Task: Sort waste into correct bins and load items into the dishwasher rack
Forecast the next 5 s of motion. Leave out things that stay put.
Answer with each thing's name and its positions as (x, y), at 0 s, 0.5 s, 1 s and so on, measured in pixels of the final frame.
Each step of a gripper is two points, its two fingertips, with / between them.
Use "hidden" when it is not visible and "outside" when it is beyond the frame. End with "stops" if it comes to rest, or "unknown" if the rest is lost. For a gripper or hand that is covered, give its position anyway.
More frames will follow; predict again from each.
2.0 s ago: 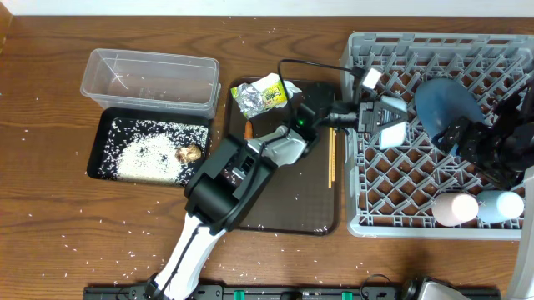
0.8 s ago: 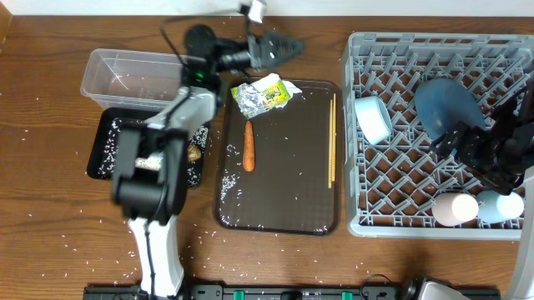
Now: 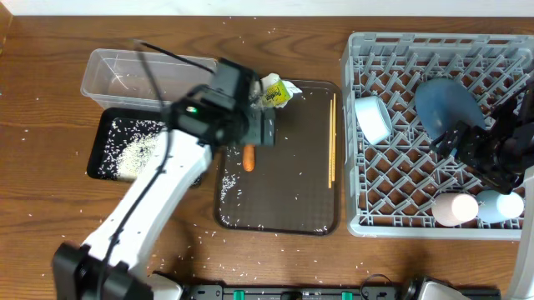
orange carrot: (249, 146) (245, 151) (242, 156) (211, 149) (179, 160) (156, 168) hidden (156, 168) stops
yellow foil wrapper: (259, 98) (259, 98) (259, 98) (259, 98) (259, 98) (259, 98) (259, 98) (258, 97) hidden (169, 70) (175, 87)
robot's left gripper: (227, 129)/(269, 130) (241, 148)/(269, 152) (241, 166)/(249, 167) (192, 148)/(201, 146) (161, 162)/(180, 141) (187, 100)/(223, 88) (247, 85)/(279, 93) (257, 108)/(263, 110) (255, 94)/(256, 94) (182, 63)/(195, 62) (223, 60)/(255, 65)

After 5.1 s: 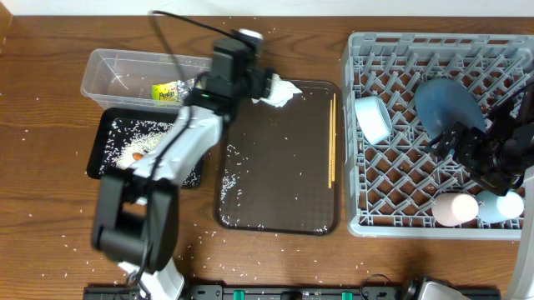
crumpled white napkin: (275, 90) (275, 90) (276, 91) (277, 92) (277, 92) (279, 92) (259, 87) (224, 78) (202, 83) hidden hidden
robot's left gripper: (239, 61)/(271, 70) (256, 87)/(281, 98) (275, 100)/(275, 100) (270, 65)/(271, 65) (267, 76)/(296, 89) (281, 96)/(293, 102) (282, 87)/(283, 87) (214, 48)/(215, 48) (172, 53)/(186, 54) (199, 82)/(229, 89) (196, 138)/(227, 143)
robot's right gripper: (429, 147)/(469, 173) (429, 147)/(469, 173) (428, 151)/(468, 177) (428, 152)/(468, 178) (427, 155)/(467, 181) (427, 155)/(467, 181) (427, 155)/(466, 182) (427, 155)/(466, 182) (427, 156)/(466, 183) (427, 153)/(467, 178) (352, 148)/(382, 148)

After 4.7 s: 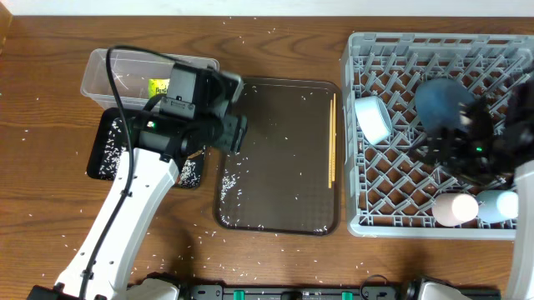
wooden chopstick: (330, 143) (330, 143) (330, 143) (327, 143) (315, 141) (303, 138) (303, 137) (334, 112) (406, 104) (404, 123) (399, 133)
wooden chopstick: (334, 137) (334, 137) (333, 137) (331, 137) (327, 135) (323, 134) stops
robot's left gripper: (215, 120)/(243, 130) (161, 161)/(204, 158) (156, 169)/(202, 162) stops
robot's right gripper: (409, 152)/(437, 164) (311, 147)/(345, 146) (308, 143)/(333, 147) (309, 148)/(331, 152) (300, 151)/(326, 153) (295, 140)/(311, 142) (302, 143)/(302, 143) (336, 113)/(336, 113) (406, 112)/(406, 112) (409, 121)/(409, 121) (398, 118)/(425, 116)

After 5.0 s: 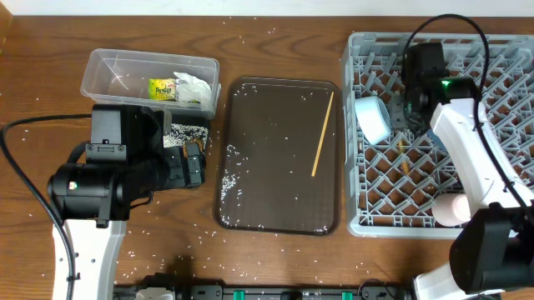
wooden chopstick: (323, 134) (323, 134) (322, 134) (315, 135) hidden (416, 99) (406, 107) (400, 112) stops
robot's right gripper: (398, 118)/(424, 116) (342, 115)/(368, 111) (301, 141)/(321, 143) (312, 145)/(312, 145) (332, 110)/(332, 110) (419, 103)/(419, 103) (401, 116)/(427, 116) (376, 115)/(416, 109) (341, 169)/(382, 150) (371, 189)/(418, 158) (381, 184)/(430, 164)

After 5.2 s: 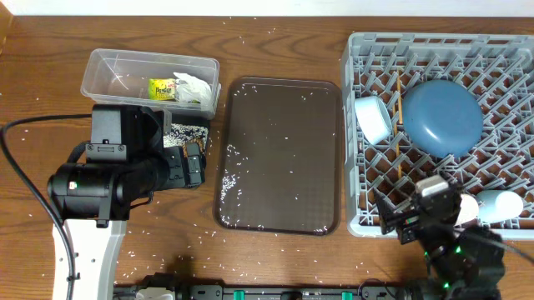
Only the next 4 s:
robot's left gripper: (157, 169)/(202, 162) (157, 169)/(202, 162) (157, 169)/(202, 162) (157, 169)/(202, 162) (146, 145)/(194, 143) (153, 151)/(204, 166) (167, 163)/(213, 179) (177, 165)/(219, 179) (176, 165)/(218, 179)
robot's right gripper: (375, 191)/(422, 173) (369, 189)/(413, 172) (368, 181)/(413, 164) stops

